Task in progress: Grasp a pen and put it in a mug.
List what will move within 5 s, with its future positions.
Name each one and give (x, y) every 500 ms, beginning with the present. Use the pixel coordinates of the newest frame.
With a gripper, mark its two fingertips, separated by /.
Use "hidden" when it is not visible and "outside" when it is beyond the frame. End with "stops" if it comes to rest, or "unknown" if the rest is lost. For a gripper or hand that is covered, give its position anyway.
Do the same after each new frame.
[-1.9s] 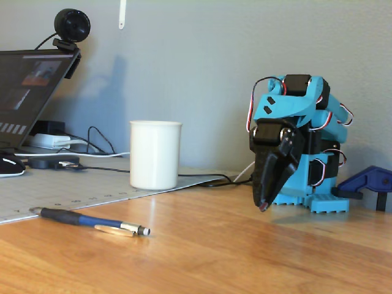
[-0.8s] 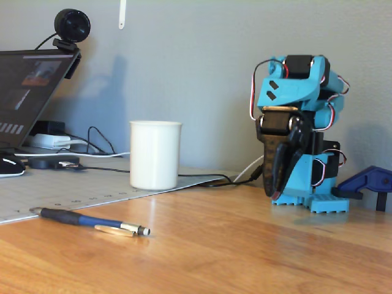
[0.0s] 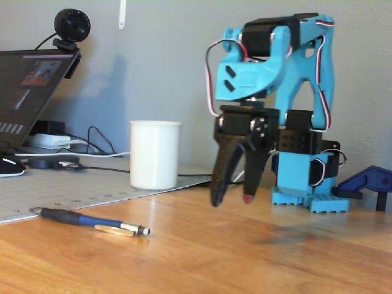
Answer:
blue and black pen: (90, 221) (90, 221) (90, 221) (90, 221) (93, 219) (98, 213) (97, 187) (121, 134) (151, 107) (170, 86) (175, 66)
gripper: (247, 206)/(219, 214) (171, 204)/(153, 213) (128, 210)/(105, 218) (124, 223)/(100, 235) (123, 226)/(114, 230) (127, 228)/(125, 230) (121, 209)/(120, 209) (142, 161)/(147, 161) (168, 125)/(169, 121) (184, 83)/(179, 75) (167, 42)/(165, 38)

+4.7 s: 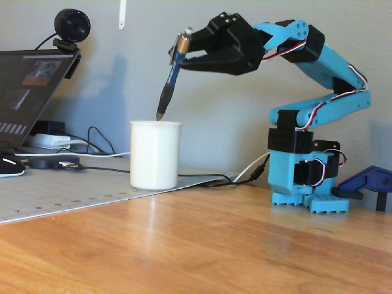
blue and black pen: (173, 74) (176, 61) (175, 59) (164, 85) (160, 99) (119, 142) (72, 182) (59, 184) stops
gripper: (176, 63)/(172, 58) (169, 31)/(169, 29) (170, 42)/(171, 39) (156, 71)/(156, 69) (148, 96)/(148, 93) (147, 101)/(145, 93) (147, 101)/(145, 93) (147, 96)/(142, 88) (144, 95)/(137, 78) (130, 145)/(105, 113) (111, 163)/(73, 128)

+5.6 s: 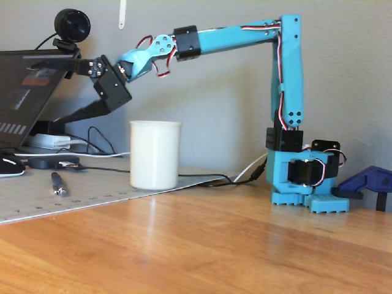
gripper: (53, 118)/(22, 73) (24, 151)/outside (23, 176)/outside (26, 189)/outside (49, 194)/(7, 161) (72, 187)/(31, 157) (75, 171)/(39, 139) (71, 172)/(44, 139) (60, 160)/(65, 148) (64, 184)/(74, 175) (65, 190)/(77, 180)

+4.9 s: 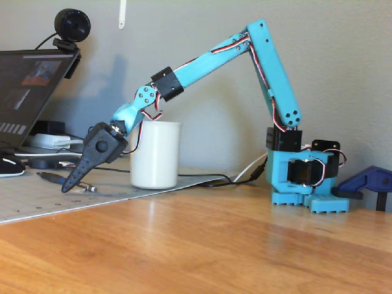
blue and black pen: (66, 182) (64, 182) (59, 183) (37, 182) (27, 180) (28, 177) (29, 175) (59, 160) (83, 149) (100, 144) (107, 143)
gripper: (65, 188)/(77, 178) (64, 192)/(74, 184) (61, 197)/(68, 190) (60, 196)/(63, 192) (60, 195)/(62, 194) (60, 193)/(61, 192) (66, 172)/(67, 171) (92, 149)/(92, 148) (105, 114)/(105, 114) (113, 104)/(113, 104) (113, 104)/(113, 104)

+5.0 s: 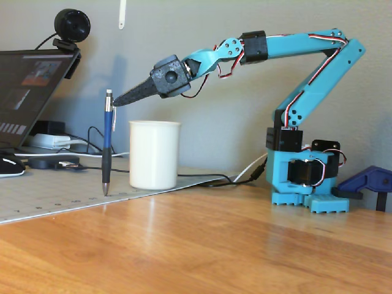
blue and black pen: (107, 143) (109, 107) (121, 75) (138, 60) (149, 70) (157, 90) (165, 104) (158, 137) (147, 143) stops
gripper: (113, 104)/(113, 104) (119, 68)/(119, 68) (145, 15)/(145, 15) (158, 27)/(158, 27) (165, 30)/(166, 30) (172, 60)/(172, 60) (173, 66)/(173, 66) (169, 65)/(171, 66) (177, 36)/(175, 33) (194, 61)/(192, 47) (228, 168)/(224, 157)

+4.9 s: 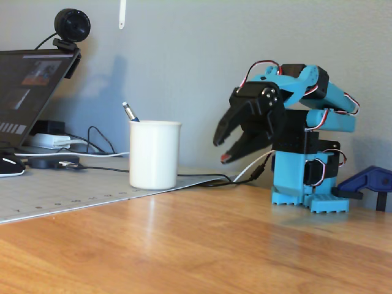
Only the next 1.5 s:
gripper: (220, 160)/(216, 149) (257, 203)/(256, 199) (268, 212)/(267, 211) (268, 212)/(267, 211)

